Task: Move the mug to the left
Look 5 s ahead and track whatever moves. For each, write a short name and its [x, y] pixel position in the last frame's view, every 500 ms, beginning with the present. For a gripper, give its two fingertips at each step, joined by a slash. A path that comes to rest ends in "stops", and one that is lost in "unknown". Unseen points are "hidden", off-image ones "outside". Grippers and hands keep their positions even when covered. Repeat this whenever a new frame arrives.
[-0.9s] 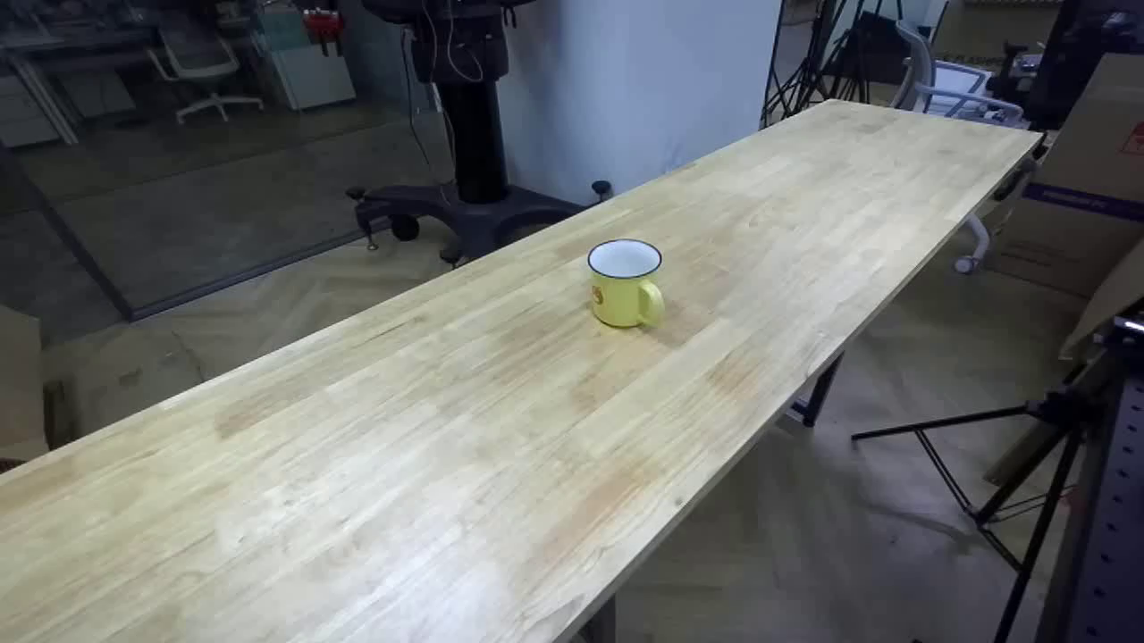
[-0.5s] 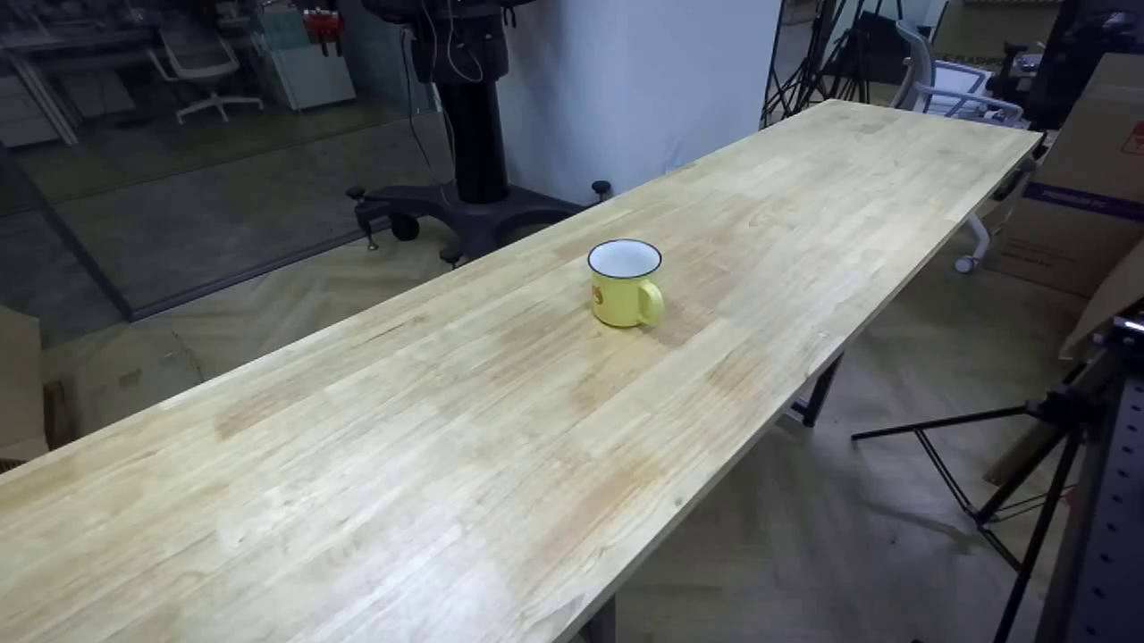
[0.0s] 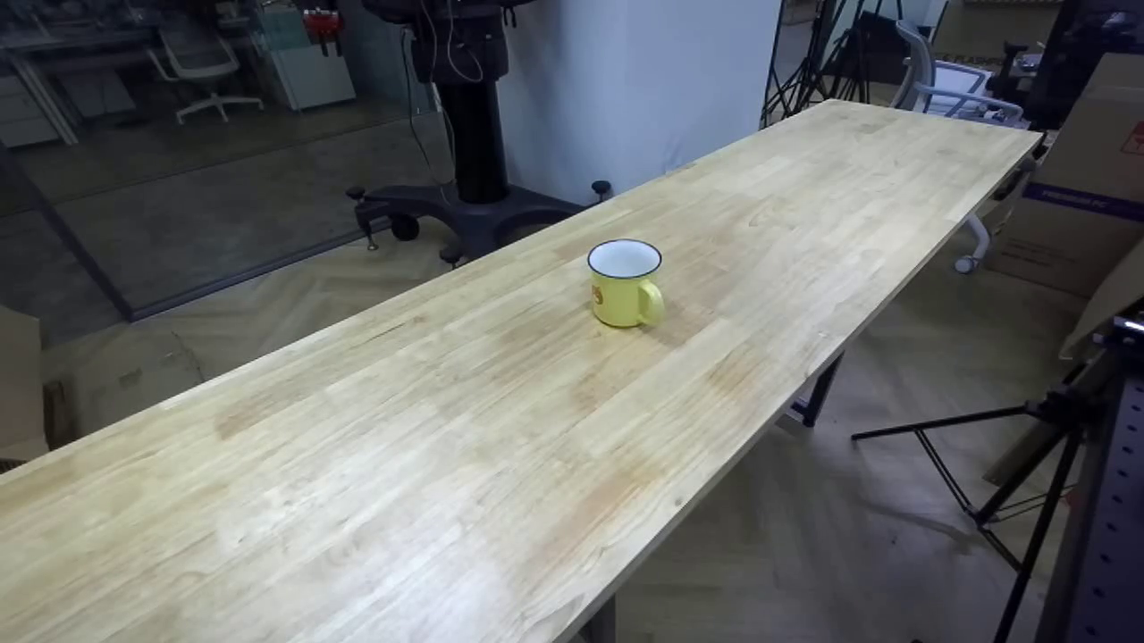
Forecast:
black robot gripper: outside [842, 41]/[865, 21] [807, 95]/[833, 68] [770, 152]/[799, 118] [735, 208]/[766, 167] [716, 246]/[744, 202] [699, 253]/[725, 208] [671, 276]/[695, 230] [644, 299]/[664, 252] [624, 313]/[639, 268] [618, 310]/[627, 274]

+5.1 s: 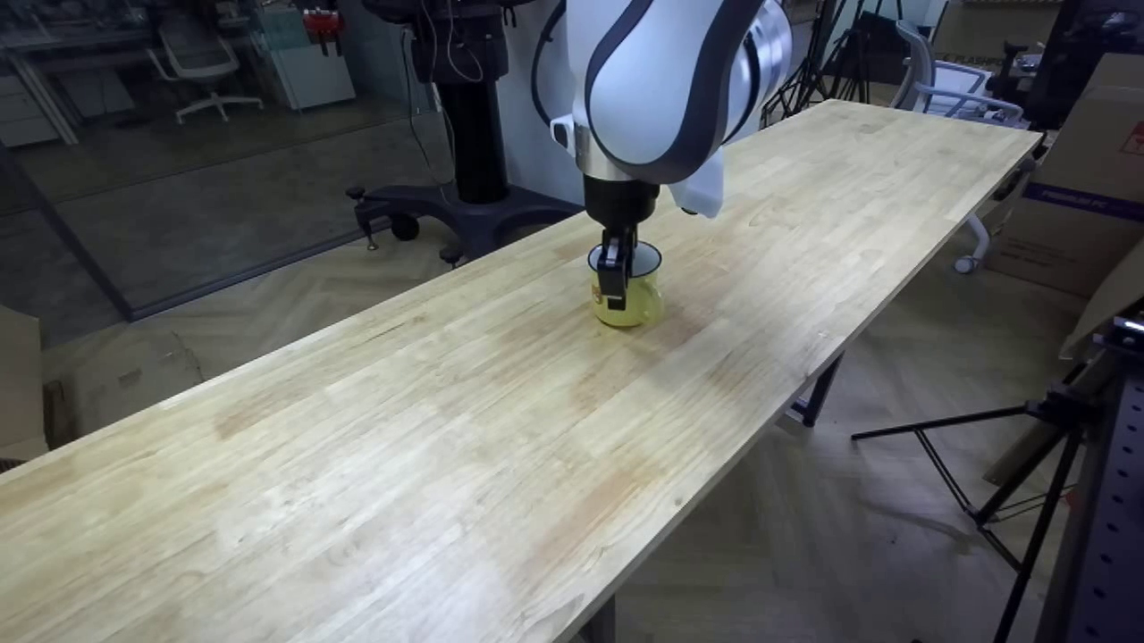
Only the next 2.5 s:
yellow mug: [626, 284] [622, 283] [594, 300] [579, 312] [564, 323] [551, 334]
black robot gripper: [617, 309]/[624, 275] [615, 298]/[616, 289] [584, 314]/[586, 304] [578, 307]/[588, 279] [572, 300]/[589, 255] [567, 293]/[590, 232]

